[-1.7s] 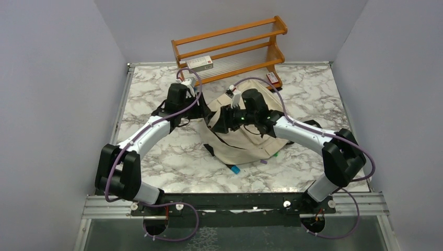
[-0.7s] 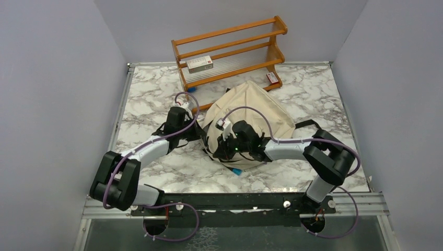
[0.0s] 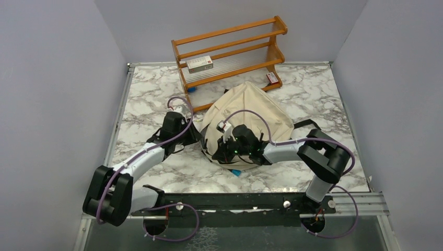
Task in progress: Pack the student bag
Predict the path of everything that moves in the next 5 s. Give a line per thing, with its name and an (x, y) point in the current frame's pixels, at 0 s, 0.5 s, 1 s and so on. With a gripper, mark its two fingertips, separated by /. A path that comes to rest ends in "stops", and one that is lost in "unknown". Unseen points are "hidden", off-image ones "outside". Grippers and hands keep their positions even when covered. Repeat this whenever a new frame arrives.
robot's left gripper: (197, 137)/(202, 136) (201, 125)/(206, 124) (206, 136)/(211, 136) (204, 141)/(210, 141) (206, 142)/(207, 142) (205, 139)/(205, 139) (205, 138)/(205, 138) (204, 128)/(204, 128) (206, 118)/(206, 118) (208, 111)/(208, 111) (215, 103)/(215, 103)
robot's right gripper: (213, 156)/(213, 156) (213, 156)/(213, 156) (212, 156)/(213, 156) (212, 156)/(213, 156) (212, 156)/(213, 156) (212, 156)/(212, 156) (212, 156)/(212, 156) (211, 153)/(211, 153) (212, 147)/(212, 147) (215, 141)/(215, 141) (214, 137)/(214, 136)

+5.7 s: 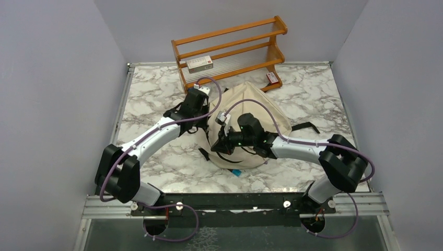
beige backpack: (246, 127) (243, 132) (239, 137) stops
black marker with blue cap: (230, 168) (234, 174) (239, 182) stops
robot's left gripper: (205, 120)/(205, 120) (195, 107)/(195, 107) (198, 104)/(198, 104) (191, 130)/(200, 129) (193, 136)/(203, 134) (197, 135)/(198, 135) (198, 132)/(198, 132) (194, 116)/(203, 114) (203, 117)/(208, 116) (210, 118)/(217, 117) (210, 122)/(217, 122)
robot's right gripper: (211, 150)/(211, 150) (213, 167)/(213, 167) (213, 170)/(214, 165) (209, 141)/(217, 136) (205, 138)/(216, 136) (215, 137)/(215, 137) (215, 128)/(215, 128) (218, 129)/(228, 125) (226, 127)/(226, 127) (230, 120)/(230, 120) (231, 118)/(231, 118)

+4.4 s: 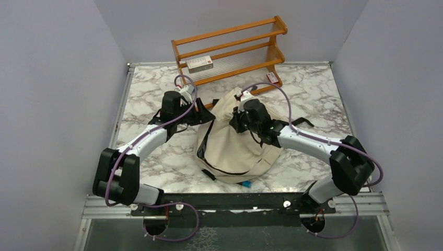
robot's left gripper: (207, 118)/(215, 117) (211, 121)/(218, 120) (205, 130)/(213, 129) (206, 143)/(214, 141) (210, 139)/(218, 137) (217, 135)/(220, 134) (210, 129)/(212, 128) (205, 124)/(205, 124) (197, 130)/(205, 128) (190, 142)/(198, 139) (185, 142)/(193, 138)
robot's right gripper: (231, 122)/(231, 122) (231, 118)/(231, 118) (231, 117)/(231, 117) (232, 116)/(232, 116) (231, 117)/(231, 117) (231, 117)/(231, 117) (232, 118)/(232, 118) (232, 120)/(234, 119) (226, 123)/(232, 119) (210, 145)/(220, 139) (199, 137)/(215, 132)

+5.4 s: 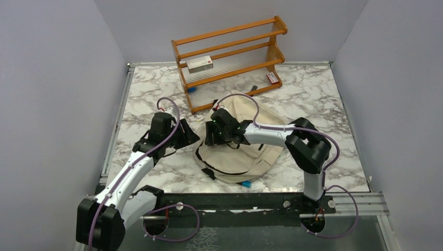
robot's left gripper: (191, 140)/(199, 138) (198, 147)/(203, 145) (196, 151)/(200, 149) (195, 153)/(200, 150) (196, 154)/(201, 150) (199, 153)/(200, 153) (198, 147)/(198, 147) (195, 140)/(195, 140) (195, 142)/(195, 142) (196, 145)/(197, 145) (195, 147)/(195, 147)
robot's right gripper: (207, 142)/(217, 140) (213, 140)/(217, 140) (213, 140)/(216, 140) (213, 140)/(216, 140) (214, 140)/(217, 140) (214, 140)/(217, 140) (212, 138)/(220, 138) (212, 145)/(219, 139) (203, 157)/(208, 151) stops

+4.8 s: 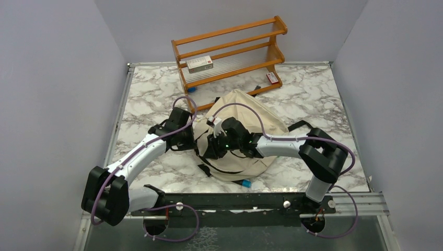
beige backpack: (238, 137) (238, 137) (237, 137) (237, 137) (237, 137) (237, 137) (235, 143) stops
robot's left gripper: (197, 147)/(197, 147) (193, 141)/(193, 141) (193, 137)/(193, 137) (193, 134)/(193, 134) (191, 128)/(191, 128) (190, 122)/(190, 122) (199, 102)/(199, 102) (195, 103)/(196, 103) (169, 120)/(178, 116) (168, 124)/(177, 119) (168, 125)/(177, 120)
robot's right gripper: (204, 155)/(206, 154) (202, 156)/(208, 151) (201, 158)/(208, 149) (204, 157)/(206, 155) (204, 159)/(204, 159) (203, 160)/(203, 160) (204, 170)/(204, 170) (203, 171)/(205, 163) (187, 142)/(196, 136) (185, 146)/(196, 142) (183, 146)/(193, 142)

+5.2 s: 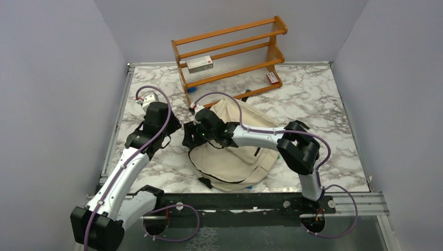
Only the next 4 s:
robot's left gripper: (168, 125)/(177, 120) (168, 126)/(177, 120) (168, 126)/(177, 121) (174, 128)/(186, 123) (186, 132)/(198, 128) (192, 133)/(192, 133) (191, 134)/(191, 134) (191, 135)/(191, 135) (188, 132)/(188, 132)
robot's right gripper: (183, 144)/(192, 140) (180, 144)/(188, 140) (184, 145)/(184, 145) (190, 130)/(190, 130) (187, 122)/(187, 122) (186, 122)/(186, 122) (189, 121)/(189, 121) (197, 117)/(197, 117) (207, 109)/(207, 109)

